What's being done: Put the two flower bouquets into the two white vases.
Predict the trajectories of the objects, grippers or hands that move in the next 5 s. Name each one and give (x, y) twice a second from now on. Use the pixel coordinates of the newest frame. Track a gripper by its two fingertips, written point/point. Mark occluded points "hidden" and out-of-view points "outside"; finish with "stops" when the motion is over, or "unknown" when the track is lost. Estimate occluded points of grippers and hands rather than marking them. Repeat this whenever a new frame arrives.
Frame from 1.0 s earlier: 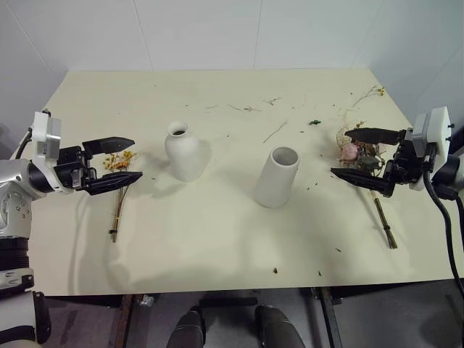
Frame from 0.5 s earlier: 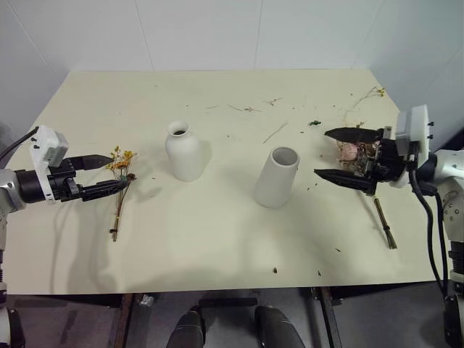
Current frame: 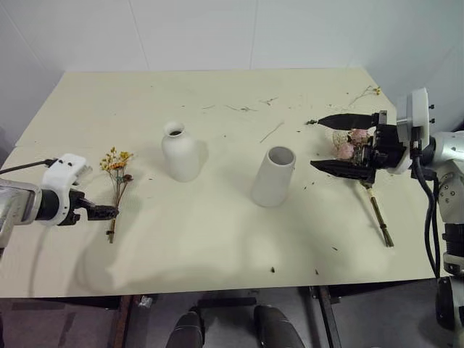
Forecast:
yellow and orange flower bouquet: (117, 185) (120, 184) (124, 181) (89, 72) (150, 29) (157, 41) (157, 48) (171, 105) (167, 106) (163, 107) (162, 107)
left gripper: (118, 210)/(116, 215) (137, 213)/(133, 217) (116, 207)/(114, 210) (106, 116)/(108, 120) (172, 67)/(175, 70) (179, 83)/(183, 86) (174, 91)/(178, 94) (174, 109)/(186, 119) (172, 121)/(187, 141) (173, 132)/(185, 161) (170, 136)/(182, 170)
right gripper: (317, 122)/(310, 162) (310, 140)/(308, 183) (309, 149)/(307, 191) (315, 142)/(309, 182) (321, 132)/(310, 171) (331, 130)/(314, 170) (331, 131)/(312, 170) (331, 132)/(312, 169) (342, 152)/(330, 178) (355, 177)/(353, 188) (360, 194)/(364, 197)

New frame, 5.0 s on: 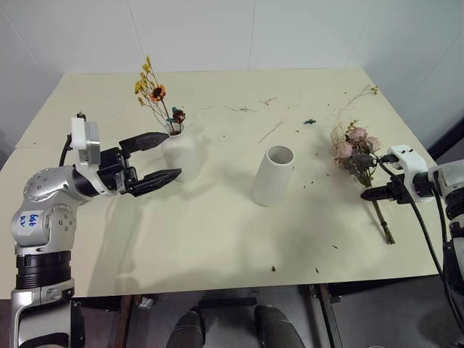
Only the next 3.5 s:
pink rose bouquet: (362, 165) (360, 132) (357, 33) (332, 40) (325, 35) (314, 40) (298, 69) (281, 98)
left gripper: (170, 136)/(182, 170) (172, 130)/(184, 166) (178, 120)/(189, 152) (182, 119)/(195, 150) (179, 118)/(192, 148) (175, 121)/(188, 151) (168, 127)/(179, 159) (161, 134)/(170, 167)
right gripper: (360, 194)/(364, 197) (356, 164)/(359, 167) (328, 63)/(323, 70) (303, 77)/(298, 84) (299, 73)/(294, 80) (300, 79)/(293, 91) (315, 105)/(305, 127) (330, 130)/(317, 163)

